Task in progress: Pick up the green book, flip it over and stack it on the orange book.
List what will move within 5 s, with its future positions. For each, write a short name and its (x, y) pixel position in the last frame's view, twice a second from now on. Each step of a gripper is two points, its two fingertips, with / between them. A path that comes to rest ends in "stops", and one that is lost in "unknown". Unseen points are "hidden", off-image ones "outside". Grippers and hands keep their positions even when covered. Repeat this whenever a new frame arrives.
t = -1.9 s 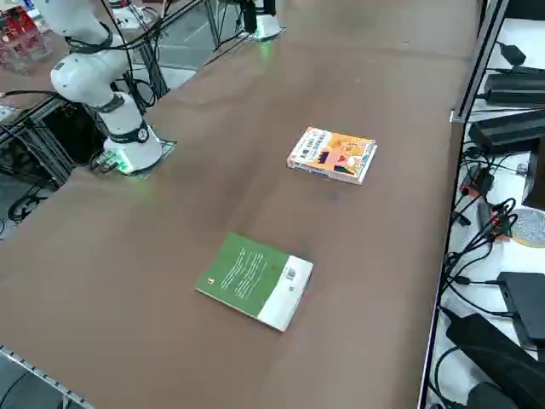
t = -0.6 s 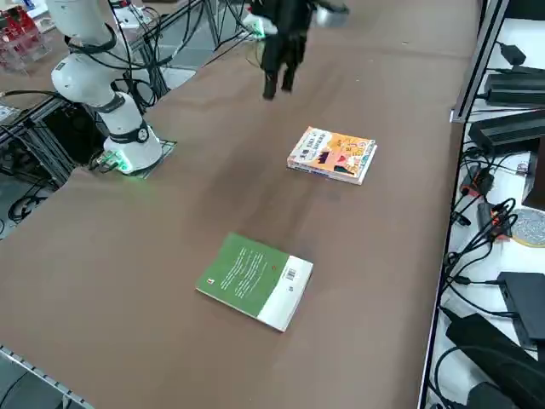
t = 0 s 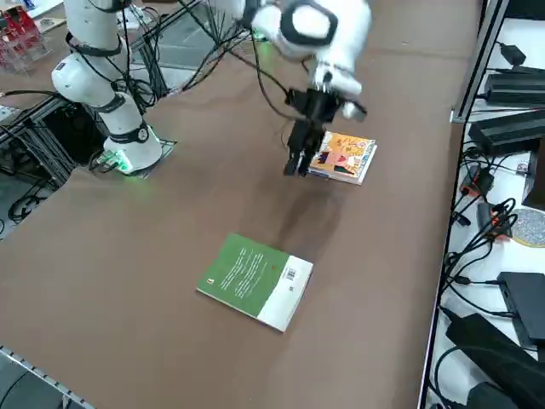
green book: (255, 280) (255, 280) (255, 280) (255, 280) (255, 280) (254, 281) (253, 282) (252, 270) (249, 247) (257, 211) (298, 133)
gripper: (289, 175)/(302, 176) (290, 216)/(299, 222) (284, 232)/(293, 239) (278, 242)/(287, 248) (274, 248)/(282, 254) (271, 253)/(278, 258) (271, 257)/(274, 259) (271, 257)/(272, 258) (263, 240)/(264, 241) (270, 173)/(272, 173) (309, 75)/(310, 74)

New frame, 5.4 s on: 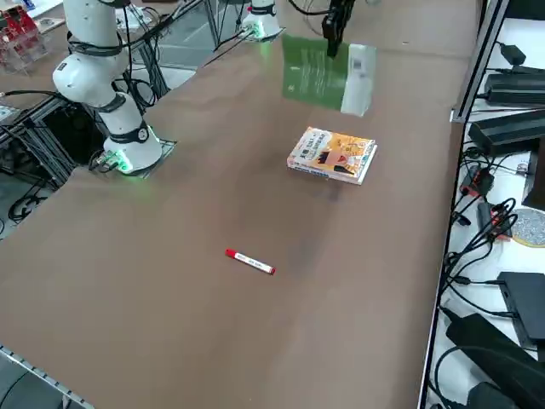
green book: (329, 75) (337, 79) (344, 82) (346, 92) (341, 107) (337, 123) (333, 137) (330, 143) (328, 144) stops
gripper: (332, 54)/(333, 52) (355, 45)/(357, 41) (357, 60)/(358, 56) (347, 84)/(348, 80) (340, 104)/(341, 101) (339, 118)/(339, 114) (333, 133)/(334, 130) (327, 146)/(328, 143) (325, 151)/(326, 148) (324, 154)/(325, 150) (323, 158)/(324, 152)

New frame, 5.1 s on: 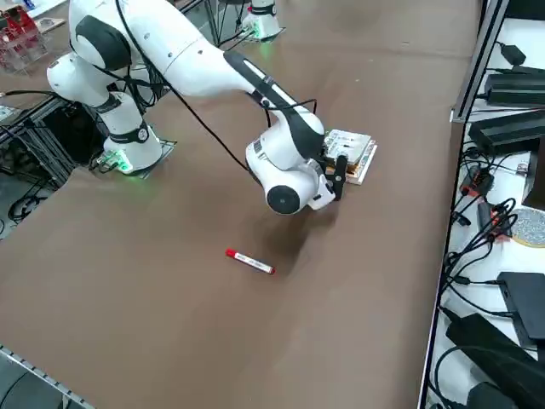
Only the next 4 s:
gripper: (323, 159)/(324, 151) (320, 171)/(324, 143) (324, 173)/(327, 145) (327, 173)/(328, 144) (327, 182)/(327, 152) (339, 150)/(342, 123) (319, 110)/(328, 88) (283, 72)/(297, 53) (252, 63)/(270, 46)

